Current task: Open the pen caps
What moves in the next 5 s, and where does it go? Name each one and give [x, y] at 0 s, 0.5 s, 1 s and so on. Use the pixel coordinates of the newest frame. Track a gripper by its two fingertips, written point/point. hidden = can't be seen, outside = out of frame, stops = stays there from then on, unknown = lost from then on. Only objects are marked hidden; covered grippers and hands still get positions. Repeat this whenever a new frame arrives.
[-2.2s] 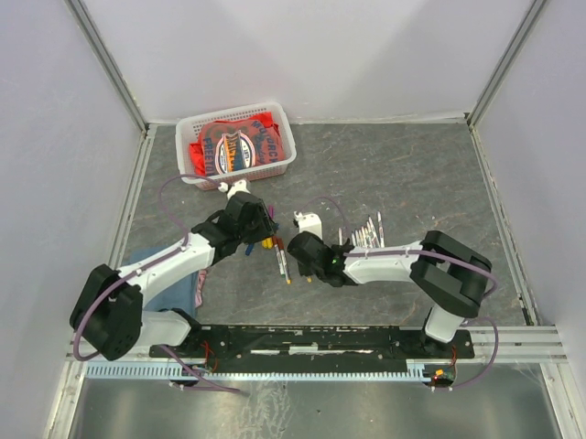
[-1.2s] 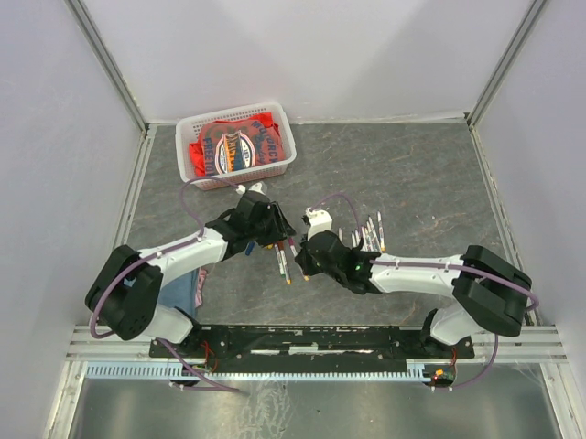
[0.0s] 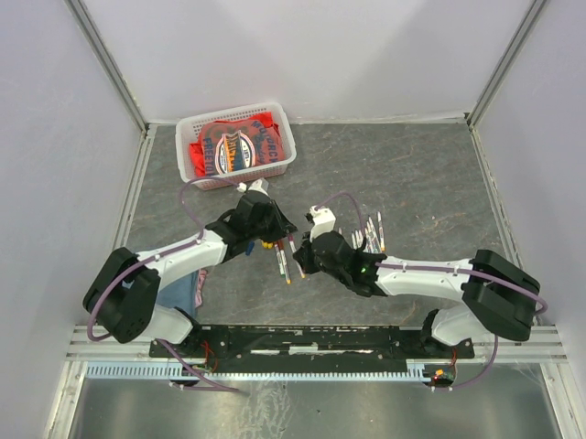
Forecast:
white pen body with orange end: [298, 258] [301, 256] [303, 255] [306, 254] [309, 254] [311, 259] [327, 254] [341, 249] stops
magenta pen cap: [290, 237] [294, 234] [295, 233] [299, 232] [300, 226] [295, 215] [292, 211] hidden hidden hidden hidden
robot's left gripper: [294, 230]/[295, 229] [299, 227]/[300, 226] [300, 226]/[301, 226] [299, 219]/[301, 219] [304, 217]/[306, 216] [297, 204]/[299, 204] [282, 204]/[284, 204] [259, 225]/[261, 224] [257, 232]/[259, 232] [257, 237]/[259, 236] [257, 237]/[261, 237]
robot's right gripper: [295, 255]/[295, 255] [295, 255]/[299, 254] [300, 255]/[300, 255] [304, 248]/[304, 248] [307, 249]/[307, 249] [310, 261]/[310, 261] [324, 257]/[324, 257] [349, 251]/[349, 251] stops

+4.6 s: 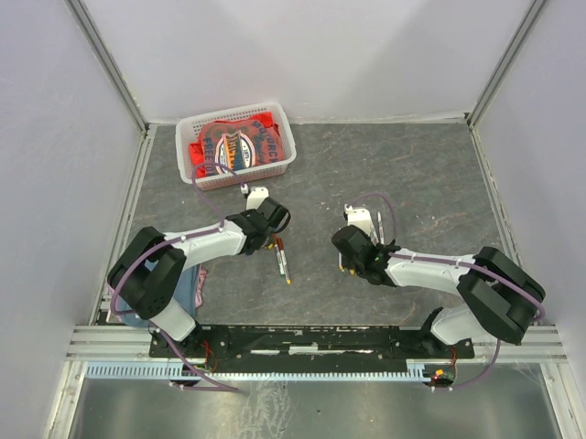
white pen body with yellow end: [285, 263] [285, 263] [285, 263] [285, 263] [285, 263] [285, 263] [286, 263] [288, 263] [301, 262] [307, 260] [305, 260]
brown pen cap: [280, 243] [280, 243] [280, 243] [280, 243] hidden hidden hidden [277, 242] [291, 242] [299, 240] [297, 239]
robot's left gripper: [258, 237]/[260, 237] [257, 238]/[261, 238] [257, 236]/[261, 236] [252, 234]/[263, 232] [251, 233]/[262, 232] [251, 233]/[262, 232] [251, 233]/[262, 231] [251, 233]/[263, 231] [274, 231]/[288, 229] [292, 233]/[304, 229] [297, 234]/[306, 230]
robot's right gripper: [346, 253]/[351, 253] [346, 249]/[352, 249] [323, 248]/[333, 246] [292, 259]/[302, 255] [284, 262]/[294, 258] [284, 264]/[294, 260] [285, 265]/[294, 261] [290, 264]/[290, 264] [306, 266]/[306, 266] [306, 260]/[306, 260] [304, 260]/[304, 260]

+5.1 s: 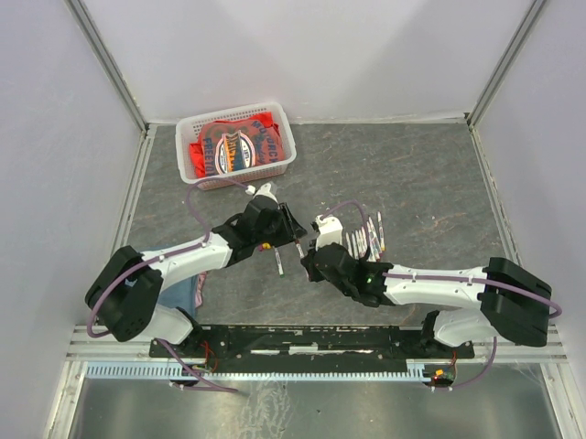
white pen body with yellow end: [305, 260] [303, 259] [306, 259] [308, 258] [308, 256] [313, 251] [321, 257] [341, 247] [341, 251] [341, 251] hidden
brown pen cap: [297, 239] [296, 239] [299, 238] [302, 236] [302, 234] [306, 224] [303, 200] hidden hidden hidden [259, 252]
robot's left gripper: [298, 235]/[305, 232] [300, 234]/[303, 233] [303, 234]/[306, 234] [310, 231]/[312, 230] [306, 227]/[308, 226] [311, 221]/[313, 221] [306, 194]/[308, 193] [265, 227]/[268, 227] [254, 239]/[257, 239] [251, 243]/[254, 242] [250, 243]/[255, 242]
robot's right gripper: [303, 260]/[303, 260] [302, 259]/[302, 259] [301, 260]/[307, 258] [305, 256]/[305, 256] [306, 253]/[306, 253] [310, 249]/[310, 249] [315, 260]/[315, 260] [341, 249]/[341, 249] [349, 255]/[349, 255] stops

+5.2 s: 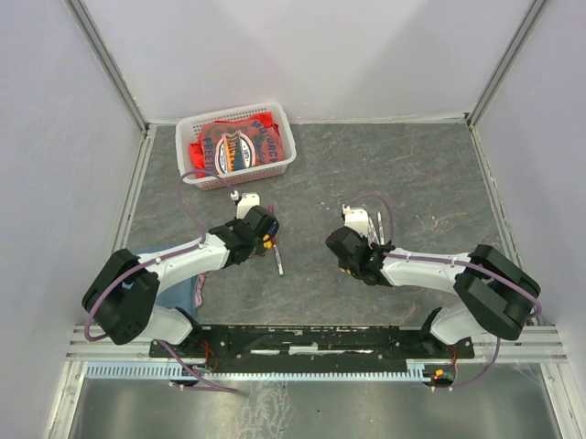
white pen body with green end: [278, 258] [278, 258] [278, 258] [278, 258] hidden hidden hidden [288, 265] [287, 264] stops
brown pen cap: [274, 240] [274, 240] [274, 240] hidden hidden hidden [287, 246] [284, 246] [280, 245] stops
robot's left gripper: [250, 243]/[256, 242] [250, 243]/[256, 243] [250, 239]/[257, 239] [244, 237]/[258, 235] [239, 237]/[254, 235] [238, 238]/[253, 236] [245, 240]/[261, 238] [268, 241]/[283, 238] [276, 243]/[289, 239] [280, 240]/[284, 239] [285, 236]/[287, 236]
robot's right gripper: [345, 253]/[348, 253] [344, 252]/[348, 252] [322, 245]/[330, 244] [284, 256]/[294, 253] [277, 262]/[286, 258] [276, 261]/[282, 259] [287, 264]/[287, 264] [297, 270]/[297, 270] [288, 267]/[288, 267] stops

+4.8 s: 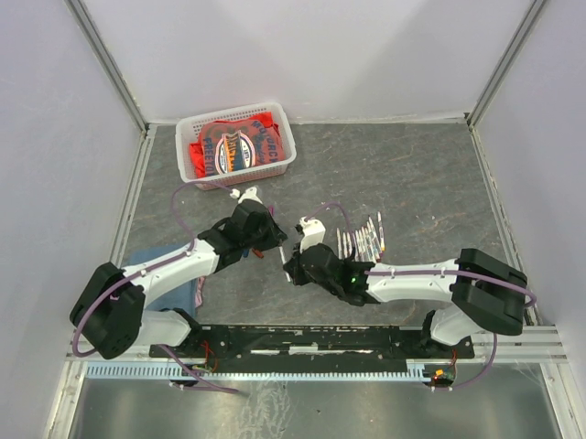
white pen body with green end: [285, 262] [289, 260] [293, 262] [296, 258] [305, 254] [313, 259] hidden hidden hidden hidden [338, 249]
brown pen cap: [279, 241] [286, 240] [289, 240] [291, 238] hidden hidden hidden hidden hidden hidden hidden
robot's left gripper: [283, 236]/[284, 236] [292, 235]/[293, 235] [297, 235]/[298, 235] [294, 232]/[296, 231] [303, 220]/[304, 219] [296, 223]/[297, 223] [288, 237]/[290, 237] [284, 238]/[290, 238] [283, 238]/[289, 238] [283, 239]/[290, 239] [283, 232]/[293, 232]
robot's right gripper: [286, 266]/[286, 266] [287, 263]/[291, 262] [290, 261]/[292, 260] [295, 258]/[295, 258] [305, 263]/[305, 263] [316, 257]/[316, 257] [337, 246]/[337, 246] [342, 250]/[342, 250] [343, 250]/[344, 250] [341, 249]/[346, 249] [342, 243]/[348, 242]

